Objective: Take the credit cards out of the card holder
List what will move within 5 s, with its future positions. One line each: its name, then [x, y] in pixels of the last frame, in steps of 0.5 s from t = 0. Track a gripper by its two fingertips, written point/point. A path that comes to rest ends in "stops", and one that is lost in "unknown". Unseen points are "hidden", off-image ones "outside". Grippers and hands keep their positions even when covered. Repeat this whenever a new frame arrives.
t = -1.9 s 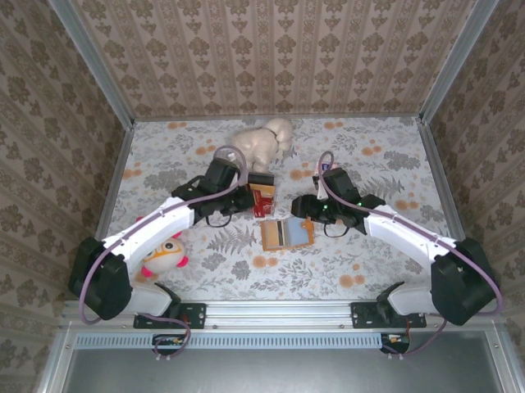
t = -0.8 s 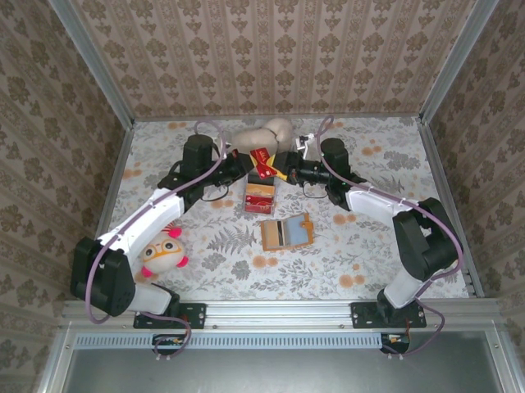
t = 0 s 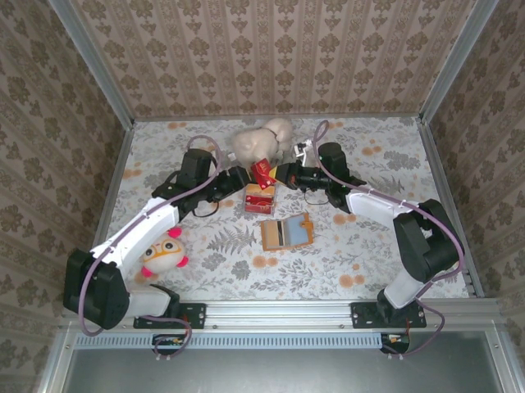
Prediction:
red VIP card: [263, 174] [262, 174] [253, 186] [256, 192] [258, 198] stops
robot's left gripper: [231, 187]/[247, 178] [196, 206]/[221, 193] [189, 209]/[214, 196] [188, 210]/[214, 197] [191, 211]/[216, 198] [193, 212]/[217, 199] [201, 213]/[225, 202] [229, 220]/[251, 212] [257, 230]/[264, 227] [263, 231]/[266, 230] [262, 232]/[265, 231]
robot's right gripper: [270, 174]/[270, 174] [268, 173]/[268, 173] [259, 185]/[259, 185] [261, 194]/[261, 194] [262, 195]/[262, 195] [261, 197]/[262, 193] [266, 187]/[276, 175] [285, 204]/[301, 203] [281, 221]/[289, 224] [280, 226]/[285, 227] [281, 230]/[285, 231]

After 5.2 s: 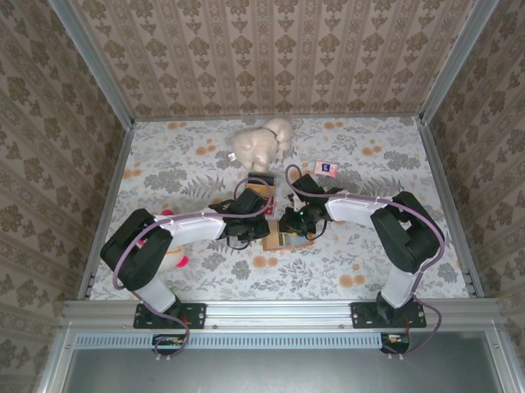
orange card with black stripe: [275, 234] [274, 234] [274, 234] [273, 233] [273, 233] [276, 233] [280, 232] [281, 232] [285, 231] stops
robot's right gripper: [281, 232]/[286, 233] [281, 233]/[285, 234] [282, 234]/[283, 234] [282, 231]/[283, 232] [278, 230]/[281, 231] [282, 230]/[283, 230] [287, 229]/[288, 229] [287, 229]/[287, 229] [292, 227]/[292, 227] [285, 232]/[290, 233] [290, 229]/[290, 229]

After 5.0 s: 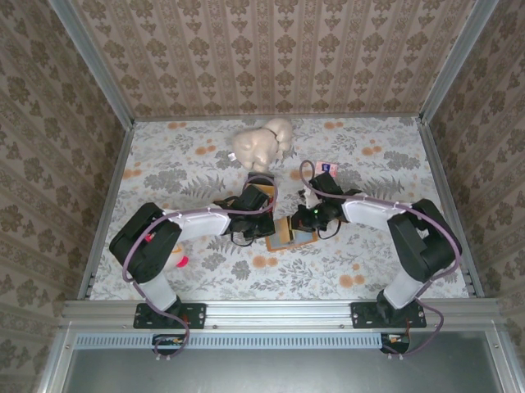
orange card with black stripe: [285, 229] [288, 207] [288, 187] [281, 176] [278, 168] [275, 161] [264, 162] [257, 179] [258, 183] [259, 184] [260, 189]
robot's left gripper: [271, 232]/[271, 232] [268, 213]/[281, 210] [266, 186]/[283, 179] [271, 170]/[277, 167] [278, 167]/[278, 167] [272, 163]/[274, 161] [221, 188]/[242, 179] [200, 196]/[226, 185] [201, 197]/[227, 186] [203, 198]/[229, 187] [205, 198]/[231, 188]
robot's right gripper: [292, 228]/[292, 228] [303, 210]/[303, 210] [294, 186]/[294, 186] [288, 175]/[288, 175] [285, 171]/[286, 172] [279, 170]/[279, 170] [269, 166]/[269, 166] [264, 183]/[264, 183] [266, 185]/[266, 185] [269, 186]/[269, 185] [269, 188]/[271, 184]

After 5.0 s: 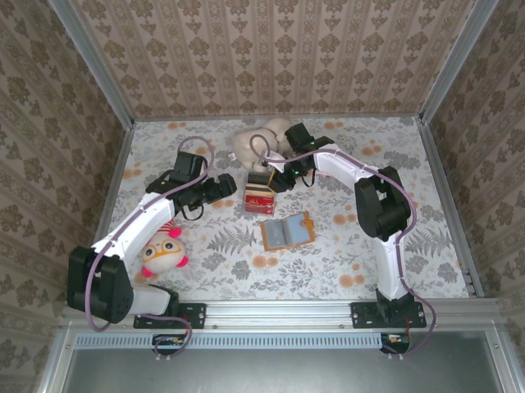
robot's left gripper: [205, 198]/[230, 188] [212, 199]/[237, 190] [241, 216]/[265, 209] [257, 228]/[273, 224] [262, 232]/[270, 230] [265, 232]/[270, 231] [268, 232]/[273, 230] [267, 233]/[275, 231] [271, 233]/[277, 231] [273, 237]/[278, 235] [276, 235]/[281, 234]
robot's right gripper: [269, 188]/[270, 184] [273, 182]/[278, 176] [298, 195]/[310, 195] [300, 225]/[310, 226] [304, 233]/[312, 233] [301, 236]/[307, 237] [304, 239]/[306, 239] [308, 243]/[310, 243] [307, 237]/[317, 239] stops

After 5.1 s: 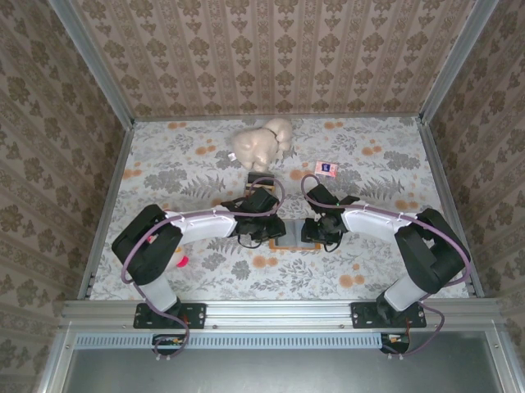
robot's left gripper: [276, 234]/[282, 233] [275, 235]/[282, 232] [266, 230]/[273, 228] [263, 231]/[271, 228] [270, 230]/[276, 228] [276, 231]/[282, 228] [278, 233]/[284, 231] [281, 232]/[287, 230] [271, 230]/[276, 227] stops
robot's right gripper: [306, 240]/[315, 241] [306, 240]/[315, 241] [296, 231]/[308, 231] [289, 240]/[304, 239] [293, 240]/[304, 240] [295, 240]/[305, 240] [295, 239]/[304, 239] [294, 234]/[302, 235] [287, 236]/[304, 237] [294, 237]/[305, 236] [295, 237]/[305, 236]

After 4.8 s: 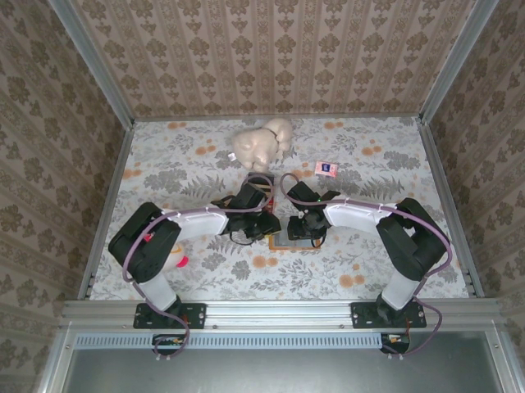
robot's left gripper: [273, 232]/[278, 230] [272, 234]/[277, 232] [275, 233]/[280, 230] [281, 230]/[286, 228] [287, 229]/[292, 227] [295, 232]/[309, 227] [286, 225]/[294, 222] [287, 230]/[293, 227] [288, 231]/[294, 229] [293, 231]/[297, 229] [293, 232]/[295, 231]
robot's right gripper: [295, 237]/[305, 236] [295, 237]/[305, 236] [295, 237]/[305, 237] [295, 235]/[304, 236] [305, 225]/[316, 226] [319, 218]/[334, 222] [305, 227]/[312, 228] [305, 231]/[310, 233] stops

